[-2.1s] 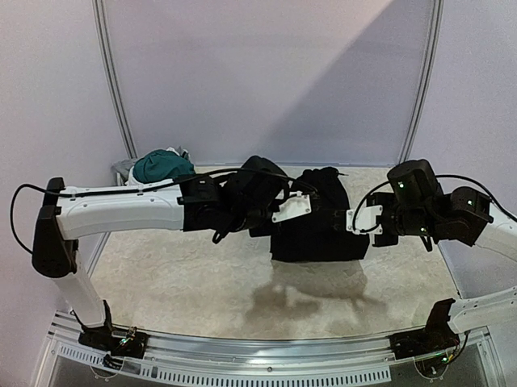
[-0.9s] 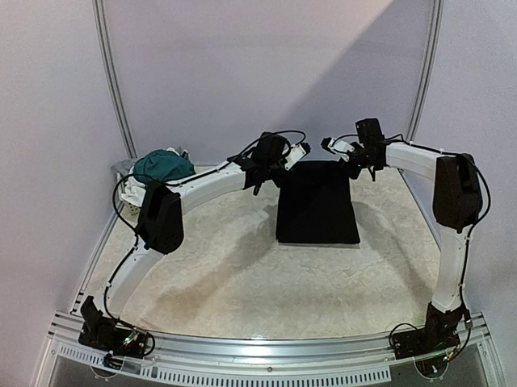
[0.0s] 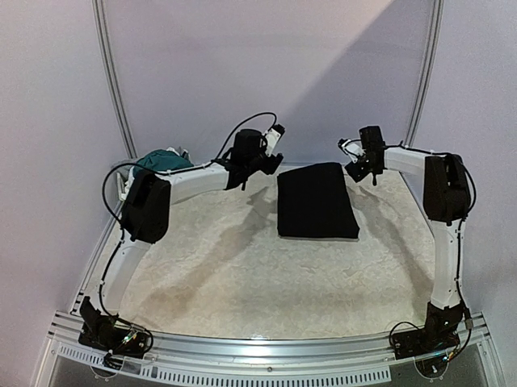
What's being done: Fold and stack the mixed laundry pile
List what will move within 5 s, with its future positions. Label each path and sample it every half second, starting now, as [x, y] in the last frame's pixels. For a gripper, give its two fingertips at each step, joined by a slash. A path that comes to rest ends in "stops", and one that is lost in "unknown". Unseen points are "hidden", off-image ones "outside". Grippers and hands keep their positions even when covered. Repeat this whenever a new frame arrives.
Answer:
black garment: [316, 202] [316, 202] [316, 202] [315, 210] [314, 222] [313, 235] [308, 232] [303, 225] stops
robot's left gripper: [264, 144]/[280, 155] [289, 172]/[303, 186] [292, 211]/[294, 230] [291, 221]/[290, 236] [288, 238]/[288, 238] [292, 223]/[292, 223] [280, 211]/[280, 211] [256, 203]/[271, 216] [275, 180]/[292, 184] [274, 212]/[283, 207] [270, 188]/[283, 183]
robot's right gripper: [350, 173]/[361, 164] [346, 191]/[356, 183] [347, 227]/[350, 212] [346, 243]/[347, 227] [348, 236]/[348, 234] [360, 234]/[361, 232] [340, 204]/[341, 202] [334, 200]/[347, 191] [332, 194]/[341, 192] [319, 212]/[327, 217] [330, 199]/[342, 202]

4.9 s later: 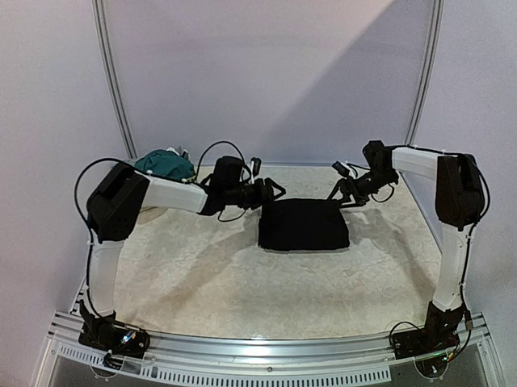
black garment: [304, 225] [304, 225] [308, 220] [336, 203] [375, 187] [381, 182] stops
robot's left gripper: [272, 197]/[284, 191] [253, 211]/[269, 211] [238, 227]/[255, 229] [210, 224]/[228, 228] [201, 242]/[219, 248] [198, 243]/[217, 250] [191, 238]/[212, 245] [136, 194]/[173, 203] [149, 169]/[176, 178] [158, 165]/[176, 171] [165, 163]/[181, 169]
robot's right gripper: [328, 203]/[339, 207] [330, 223]/[346, 227] [325, 226]/[331, 230] [357, 195]/[358, 196] [394, 191]/[395, 191] [401, 184]/[404, 182] [397, 185]/[413, 180] [401, 135]/[423, 134] [389, 202]/[407, 198] [384, 208]/[398, 204] [385, 209]/[398, 201]

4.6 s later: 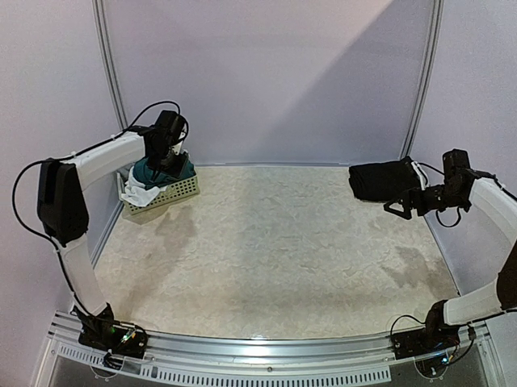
teal drawstring shorts: [162, 168] [162, 169] [162, 169] [162, 167] [200, 191] [240, 216] [279, 242] [281, 243] [281, 243] [282, 241] [295, 228]
robot's left gripper: [162, 166]/[178, 172] [167, 164]/[181, 169] [174, 166]/[174, 166] [172, 154]/[172, 154] [159, 45]/[159, 45] [221, 59]/[221, 59] [201, 135]/[220, 138] [173, 203]/[190, 207] [157, 199]/[176, 202] [154, 205]/[172, 209] [175, 219]/[191, 226]
robot's right gripper: [385, 207]/[399, 202] [384, 211]/[397, 203] [383, 214]/[395, 207] [383, 216]/[394, 210] [383, 216]/[394, 210] [383, 216]/[395, 209] [381, 198]/[390, 181] [314, 298]/[307, 270] [299, 325]/[294, 305] [287, 318]/[286, 310] [322, 222]/[323, 221]

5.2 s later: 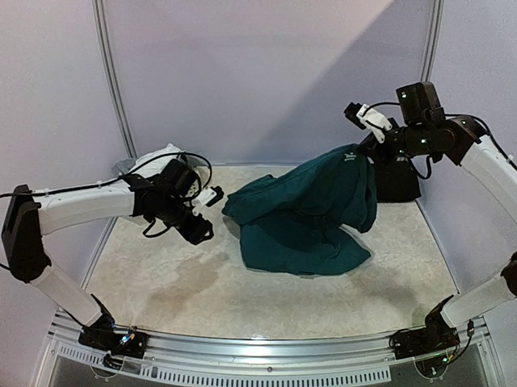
teal drawstring shorts: [307, 218] [310, 221] [310, 221] [309, 221] [308, 216] [298, 188] [289, 160] [286, 146] [311, 208] [285, 206] [284, 203]
robot's left gripper: [199, 224]/[212, 236] [227, 215]/[234, 232] [224, 197]/[228, 214] [225, 209]/[227, 225] [228, 208]/[229, 223] [228, 208]/[228, 209] [194, 94]/[195, 95] [173, 76]/[173, 78] [201, 99]/[202, 102] [177, 143]/[178, 144] [205, 148]/[206, 149]
robot's right gripper: [356, 152]/[356, 151] [357, 158]/[357, 157] [355, 160]/[356, 159] [355, 160]/[356, 160] [355, 162]/[356, 161] [360, 157]/[361, 157] [385, 95]/[385, 94] [417, 64]/[418, 63] [490, 56]/[490, 55] [388, 127]/[389, 126] [366, 124]/[367, 124]

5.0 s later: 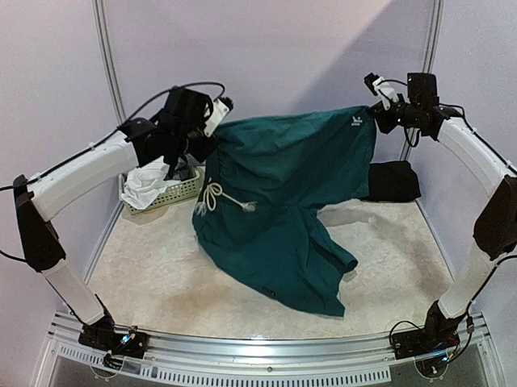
teal drawstring shorts: [284, 203] [304, 115] [317, 164] [290, 246] [284, 255] [285, 251] [286, 251] [287, 251] [288, 252] [300, 260] [296, 265]
robot's left gripper: [204, 134]/[205, 135] [189, 84]/[190, 85] [168, 72]/[169, 74] [196, 173]/[197, 174] [225, 158]/[236, 165] [192, 191]/[208, 201] [200, 237]/[209, 243] [195, 248]/[206, 255] [198, 267]/[199, 267] [201, 283]/[202, 283] [182, 217]/[199, 221]
robot's right gripper: [369, 112]/[370, 111] [429, 42]/[430, 42] [495, 28]/[496, 27] [369, 144]/[370, 142] [352, 166]/[365, 159] [366, 185]/[377, 176] [356, 271]/[358, 264] [359, 293]/[361, 282] [370, 279]/[370, 278] [376, 255]/[376, 252] [365, 219]/[369, 202]

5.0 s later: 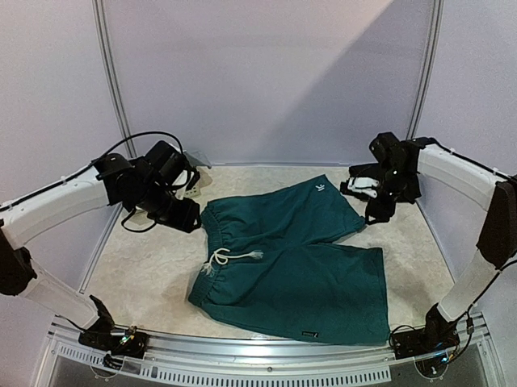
teal drawstring shorts: [296, 265] [296, 265] [294, 264] [285, 251] [284, 254] [284, 254] [284, 254] [284, 254] [283, 253] [279, 249] [275, 248]
robot's left gripper: [183, 221]/[200, 226] [191, 211]/[208, 213] [207, 212]/[213, 212] [205, 181]/[206, 181] [190, 196]/[205, 197] [201, 236]/[211, 246] [186, 253]/[189, 268] [220, 214]/[229, 227] [224, 203]/[234, 207] [212, 203]/[222, 206] [210, 177]/[224, 184]
robot's right gripper: [367, 224]/[371, 207] [340, 210]/[347, 198] [336, 209]/[341, 200] [350, 217]/[355, 208] [350, 211]/[359, 200] [352, 243]/[356, 226] [362, 321]/[355, 304] [347, 273]/[346, 258] [351, 256]/[353, 239] [346, 278]/[345, 259] [352, 324]/[343, 305]

